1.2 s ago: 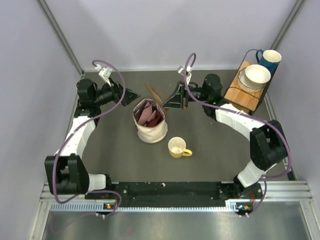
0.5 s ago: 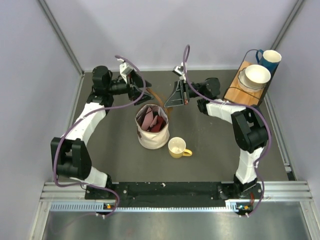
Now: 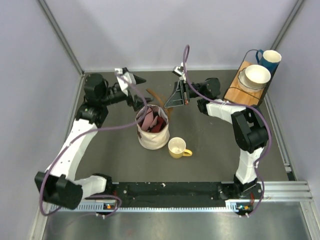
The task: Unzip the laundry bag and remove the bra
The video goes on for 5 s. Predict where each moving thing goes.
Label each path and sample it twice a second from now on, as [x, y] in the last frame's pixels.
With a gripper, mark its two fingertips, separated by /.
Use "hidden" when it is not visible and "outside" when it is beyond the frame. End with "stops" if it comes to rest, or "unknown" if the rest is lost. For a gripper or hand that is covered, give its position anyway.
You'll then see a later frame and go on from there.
cream laundry bag with silver-lined lid: [153, 125] [153, 125] [153, 124] [155, 120] [158, 117] [158, 114] [155, 113] [156, 116] [156, 115] [158, 115] [162, 116]
dark red bra: [158, 125] [158, 125] [158, 124] [157, 120] [160, 116] [168, 112] [165, 109] [165, 112] [165, 111] [165, 109] [166, 104]
pink bra: [149, 119] [150, 120] [150, 120] [149, 119] [154, 120] [166, 123] [170, 118] [171, 118] [173, 117] [177, 116] [180, 114]
robot's left gripper: [147, 81]/[154, 98] [148, 83]/[154, 101] [157, 89]/[159, 105] [151, 96]/[151, 96] [136, 95]/[136, 96] [132, 113]/[132, 113] [136, 117]/[137, 117] [135, 121]/[135, 121] [137, 121]/[137, 121] stops
robot's right gripper: [164, 106]/[164, 106] [164, 106]/[164, 106] [164, 107]/[164, 107] [166, 102]/[162, 103] [165, 88]/[168, 86] [172, 92]/[183, 90] [163, 104]/[173, 97] [163, 115]/[172, 110] [161, 111]/[164, 110] [165, 95]/[165, 95] [165, 89]/[165, 89]

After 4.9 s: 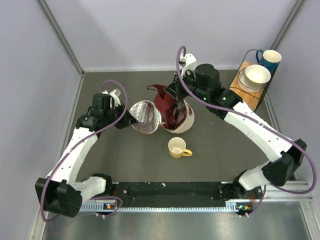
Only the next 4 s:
cream laundry bag with silver-lined lid: [162, 116] [162, 115] [159, 115] [158, 115] [157, 115] [154, 114] [153, 114] [151, 113] [149, 111]
dark red bra: [166, 106] [166, 99] [166, 97] [164, 104] [162, 111] [162, 110] [163, 110] [163, 110] [157, 107]
robot's left gripper: [138, 122]/[138, 122] [137, 122]/[138, 122] [135, 121]/[135, 121] [135, 121]/[136, 121] [135, 121]/[135, 121] [133, 120]/[133, 119] [132, 118]/[133, 118] [132, 118]/[132, 118] [122, 119]/[134, 115]
robot's right gripper: [165, 89]/[165, 89] [167, 79]/[167, 79] [169, 77]/[169, 77] [168, 82]/[168, 82] [170, 102]/[170, 102] [175, 102]/[175, 102] [168, 105]/[179, 101] [174, 89]/[191, 85] [188, 100]/[207, 97]

